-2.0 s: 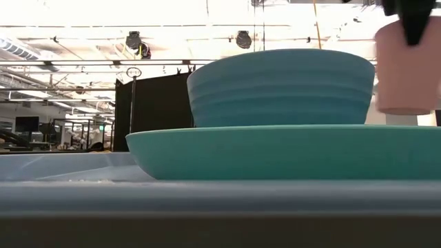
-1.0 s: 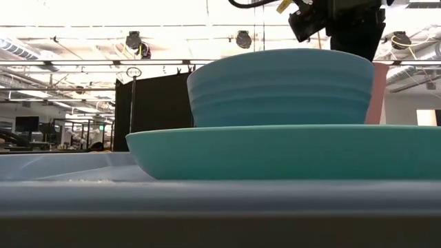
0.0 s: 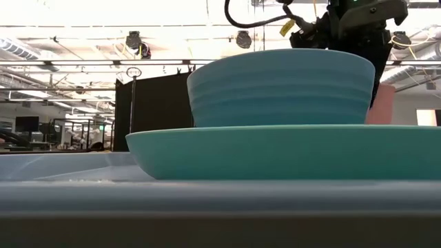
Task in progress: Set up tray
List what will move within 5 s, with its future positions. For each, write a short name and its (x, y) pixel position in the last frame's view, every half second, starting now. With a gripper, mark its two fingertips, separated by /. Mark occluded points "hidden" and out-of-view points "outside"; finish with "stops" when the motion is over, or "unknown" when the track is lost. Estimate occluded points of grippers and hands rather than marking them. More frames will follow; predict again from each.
robot's left gripper: outside outside outside outside outside outside outside outside outside outside (133, 21)/(131, 20)
robot's right gripper: (369, 109)/(369, 109) (365, 109)/(365, 109) (377, 119)/(377, 119) (378, 119)/(378, 119) (369, 112)/(369, 112) (369, 112)/(368, 112) (370, 112)/(369, 113) (378, 104)/(375, 108) (367, 69)/(366, 77) outside outside

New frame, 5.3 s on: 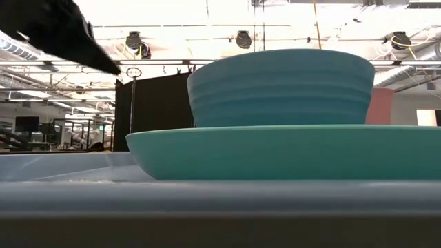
pink cup: (362, 125) (362, 125) (362, 125) (362, 125) (362, 125) (362, 125) (371, 125) (380, 124) (385, 124) stops
blue ribbed bowl: (281, 102) (281, 102) (281, 102) (281, 102) (281, 102) (281, 102) (289, 102) (297, 102) (302, 102) stops
teal plate: (294, 152) (294, 152) (294, 152) (294, 152) (294, 152) (294, 152) (302, 152) (309, 152) (314, 152) stops
light blue tray: (214, 183) (214, 183) (214, 183) (214, 183) (214, 183) (214, 183) (221, 183) (228, 183) (232, 183) stops
yellow cloth napkin: hidden hidden hidden hidden hidden hidden hidden hidden hidden (112, 154) (113, 145)
robot's left gripper: (123, 70)/(122, 71) (107, 110)/(107, 114) (117, 117)/(114, 121) (111, 139)/(108, 144) (109, 135)/(103, 152) (115, 147)/(107, 165) (120, 149)/(114, 164) (121, 161)/(120, 164) (120, 159)/(120, 159) (123, 140)/(123, 141) (122, 133)/(122, 133)

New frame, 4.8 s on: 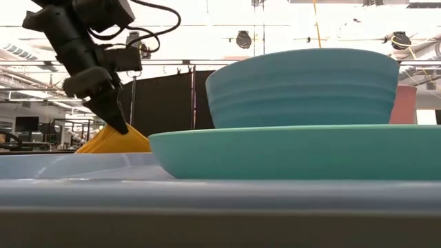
yellow cloth napkin: (114, 149) (112, 140) (106, 127) (88, 117) (76, 133) (65, 138) (61, 136) (61, 138) (70, 158) stops
robot's left gripper: (126, 133)/(126, 133) (122, 123)/(121, 123) (120, 99)/(120, 98) (110, 78)/(110, 78) (101, 75)/(101, 74) (81, 123)/(80, 123) (92, 108)/(90, 106) (93, 85)/(81, 68) (113, 105)/(102, 91) (102, 127)/(102, 126) (98, 180)/(98, 180)

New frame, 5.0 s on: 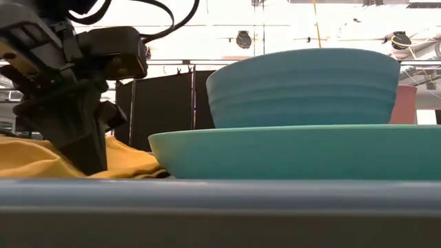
blue ribbed bowl: (303, 102) (304, 102) (304, 102) (304, 102) (304, 102) (304, 102) (308, 102) (323, 102) (336, 102) stops
teal plate: (314, 152) (315, 152) (315, 152) (315, 152) (315, 152) (315, 152) (318, 152) (329, 152) (340, 152) stops
yellow cloth napkin: (70, 159) (73, 160) (74, 161) (74, 161) (74, 161) (74, 161) (75, 161) (80, 161) (85, 162) stops
robot's left gripper: (98, 180)/(98, 180) (120, 175)/(120, 175) (123, 164)/(123, 164) (140, 142)/(139, 141) (148, 144)/(148, 144) (153, 139)/(153, 139) (154, 139)/(154, 139) (161, 168)/(160, 168) (170, 155)/(170, 155) (137, 137)/(137, 137) (124, 165)/(124, 165)

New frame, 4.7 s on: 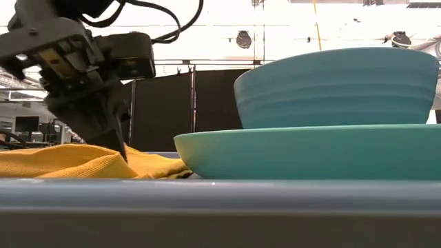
yellow cloth napkin: (85, 162) (85, 162) (101, 163) (98, 163) stops
robot's left gripper: (123, 163)/(123, 163) (125, 169)/(125, 169) (133, 182)/(133, 182) (136, 175)/(135, 175) (138, 129)/(136, 126) (187, 36)/(186, 31) outside outside (181, 24)/(181, 21) (166, 31)/(165, 27) (165, 39)/(164, 36)
robot's right gripper: outside outside outside outside outside outside outside (280, 28)/(280, 28) (256, 30)/(256, 30) (270, 71)/(270, 71) (285, 109)/(289, 110)

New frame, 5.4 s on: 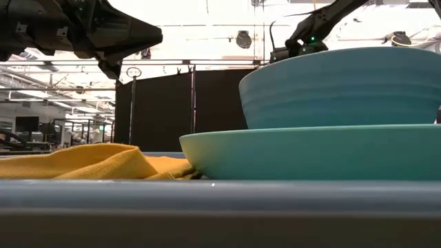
pink plastic fork: hidden hidden hidden hidden hidden hidden hidden hidden hidden (254, 84) (218, 36)
robot's left gripper: (162, 38)/(161, 34) (162, 40)/(161, 37) (161, 45)/(160, 41) (161, 45)/(160, 42) (161, 46)/(159, 43) (161, 46)/(159, 43) (160, 48)/(159, 44) (159, 51)/(158, 48) (157, 52)/(156, 49) (153, 53)/(153, 51) (171, 41)/(171, 41)
robot's right gripper: (296, 124)/(304, 126) (313, 139)/(322, 139) (310, 142)/(319, 143) (316, 155)/(325, 155) (315, 161)/(324, 162) (315, 161)/(321, 162) (316, 162)/(317, 162) (309, 159)/(309, 159) (287, 125)/(287, 125) (250, 85)/(250, 85) (216, 30)/(216, 30)

